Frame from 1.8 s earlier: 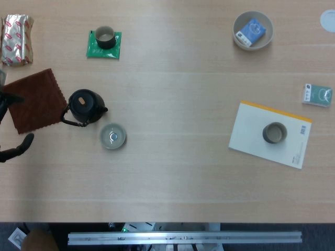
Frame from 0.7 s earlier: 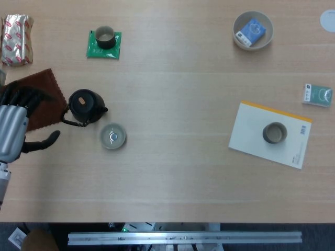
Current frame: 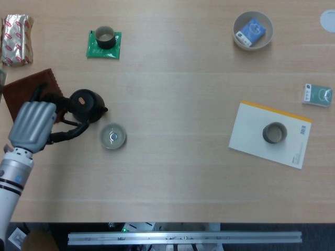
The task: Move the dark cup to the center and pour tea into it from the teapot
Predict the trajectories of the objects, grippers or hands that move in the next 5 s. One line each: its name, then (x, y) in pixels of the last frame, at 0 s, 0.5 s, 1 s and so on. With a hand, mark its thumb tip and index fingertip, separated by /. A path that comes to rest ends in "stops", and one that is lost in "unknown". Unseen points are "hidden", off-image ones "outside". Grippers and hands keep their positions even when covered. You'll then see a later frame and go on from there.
black teapot: (86, 107) (86, 107) (86, 107) (86, 107) (86, 107) (86, 107) (86, 107) (86, 107) (86, 108) (86, 111) (85, 116)
left robot hand: (87, 123)/(78, 107) (98, 126)/(84, 115) (106, 127)/(90, 117) (108, 125)/(91, 116) (105, 125)/(89, 116) (102, 125)/(85, 116) (100, 128)/(84, 119) (99, 132)/(84, 124) (102, 134)/(85, 128) (106, 131)/(86, 132) (106, 118)/(84, 126)

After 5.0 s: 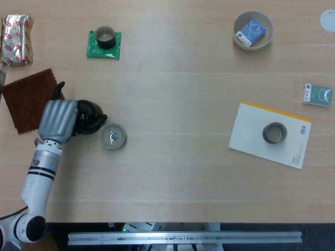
black teapot: (85, 117) (79, 111) (73, 103) (71, 98) (63, 97) (53, 98) (51, 102) (52, 106) stops
dark cup: (275, 133) (275, 133) (275, 133) (275, 133) (275, 133) (275, 133) (275, 133) (275, 133) (275, 133) (271, 131) (241, 118)
gray-green tea bowl: (113, 136) (121, 141) stops
left robot hand: (105, 117)/(84, 125) (87, 105)/(71, 108) (78, 99)/(63, 99) (68, 98)/(56, 91) (67, 97)/(52, 90) (64, 90)/(47, 90) (64, 93)/(48, 93) (66, 99)/(51, 98) (67, 101)/(52, 100) stops
right robot hand: outside outside outside outside outside (320, 141)/(299, 104) (309, 144)/(287, 108) (296, 148)/(273, 116) (286, 147)/(267, 120) (278, 140)/(264, 119) (249, 127)/(234, 106)

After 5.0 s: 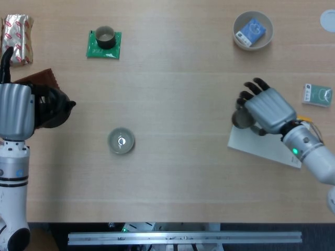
black teapot: (50, 107) (49, 107) (49, 108) (48, 110) (46, 111) (46, 111) (47, 111) (52, 110) (74, 108) (94, 108) (115, 109)
dark cup: (244, 118) (193, 119) (164, 119) stops
left robot hand: (64, 101)/(49, 99) (63, 101)/(48, 100) (63, 102)/(48, 100) (62, 104)/(47, 102) (60, 105)/(45, 103) (60, 105)/(45, 104) (61, 105)/(46, 104) (66, 103)/(52, 101) (90, 105)/(75, 100) (116, 107)/(105, 102) (137, 109)/(128, 105)
right robot hand: (252, 127)/(238, 106) (202, 127)/(186, 107) (174, 127)/(156, 106) (172, 124)/(151, 105) (171, 127)/(151, 107) (171, 127)/(150, 108) (172, 127)/(148, 104) (196, 115)/(164, 81) (266, 84)/(241, 38) (301, 87)/(281, 38) (315, 104)/(292, 57)

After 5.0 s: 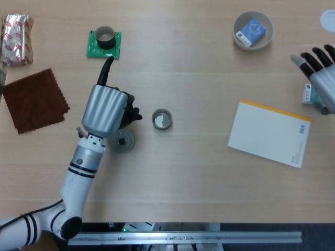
black teapot: (115, 109) (126, 105) (132, 102) (134, 101) (136, 102) (137, 103) (137, 102) (135, 101) (136, 102) (134, 104) (121, 102)
left robot hand: (137, 109)/(128, 105) (147, 106)/(139, 102) (153, 104)/(145, 100) (157, 105)/(148, 101) (159, 108)/(151, 104) (160, 110)/(153, 107) (160, 110)/(153, 106) (158, 109)/(151, 105) (159, 108)/(151, 104) (156, 105)/(147, 99) (140, 99)/(130, 93)
right robot hand: (315, 104)/(292, 57) (320, 113)/(298, 67) (324, 115)/(304, 69) (328, 114)/(309, 67) (330, 114)/(312, 67) (331, 115)/(313, 67) (331, 115)/(314, 67) (331, 114)/(313, 66) (331, 113)/(313, 66) (329, 114)/(311, 66) (326, 115)/(308, 67)

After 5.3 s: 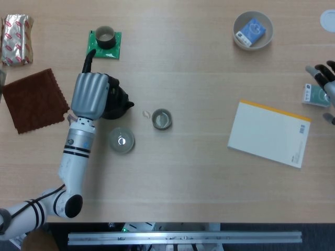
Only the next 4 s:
black teapot: (110, 99) (103, 100) (100, 102) stops
left robot hand: (126, 96)/(115, 90) (119, 97)/(108, 90) (115, 99)/(104, 92) (113, 100)/(103, 93) (114, 100)/(105, 91) (118, 100)/(109, 81) (105, 110)/(106, 76) (75, 114)/(76, 83) (54, 123)/(51, 93)
right robot hand: (324, 115)/(307, 68) (324, 116)/(307, 69) (325, 117)/(308, 70) (325, 116)/(308, 68) (325, 115)/(309, 67) (325, 113)/(310, 66) (333, 108)/(324, 63) outside outside

